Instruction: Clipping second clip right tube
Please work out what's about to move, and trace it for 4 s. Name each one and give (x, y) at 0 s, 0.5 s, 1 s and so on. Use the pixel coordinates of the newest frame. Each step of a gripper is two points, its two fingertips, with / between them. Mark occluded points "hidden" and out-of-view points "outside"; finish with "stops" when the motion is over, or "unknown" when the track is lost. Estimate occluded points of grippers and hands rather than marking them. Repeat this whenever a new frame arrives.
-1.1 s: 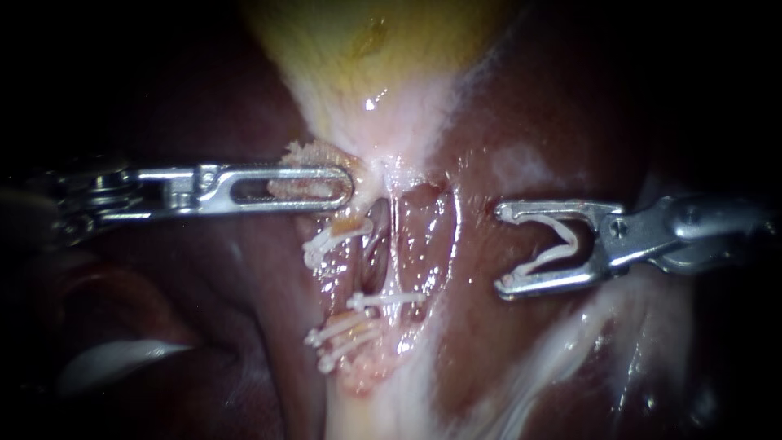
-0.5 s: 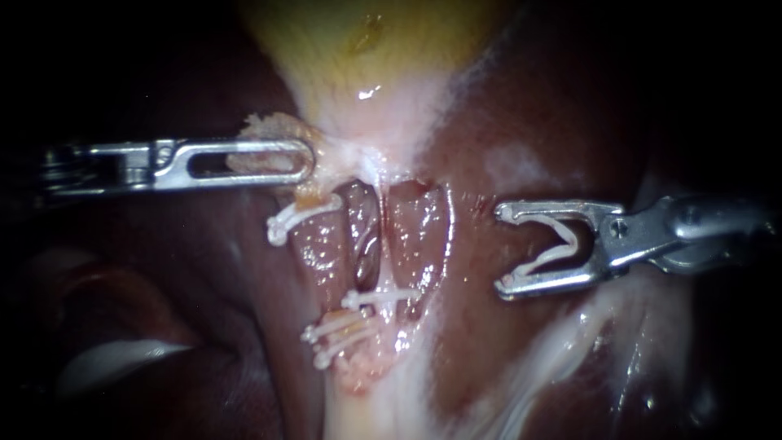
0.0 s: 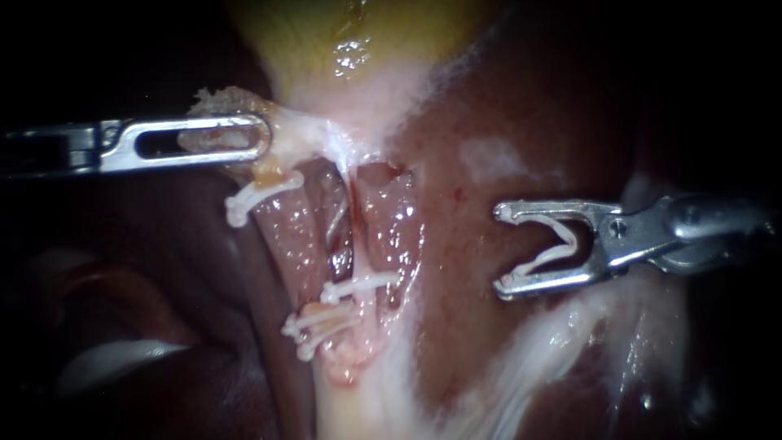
white surgical clip: (539, 246) (519, 245) (466, 248) (415, 250) (375, 264) (363, 283) (362, 295) (359, 306) (357, 304)
pale cystic duct stump: (248, 132) (249, 137) (252, 145) (256, 151) stops
left gripper: (269, 137)/(265, 132) (270, 143)/(266, 139) (275, 152)/(271, 147) (279, 157)/(275, 152) stops
right gripper: (495, 210)/(496, 291) (475, 211)/(474, 289) (425, 218)/(421, 289) (377, 222)/(370, 287) (339, 236)/(331, 301) (325, 256)/(323, 323) (321, 268)/(324, 336) (315, 280)/(323, 350) (312, 293)/(314, 328)

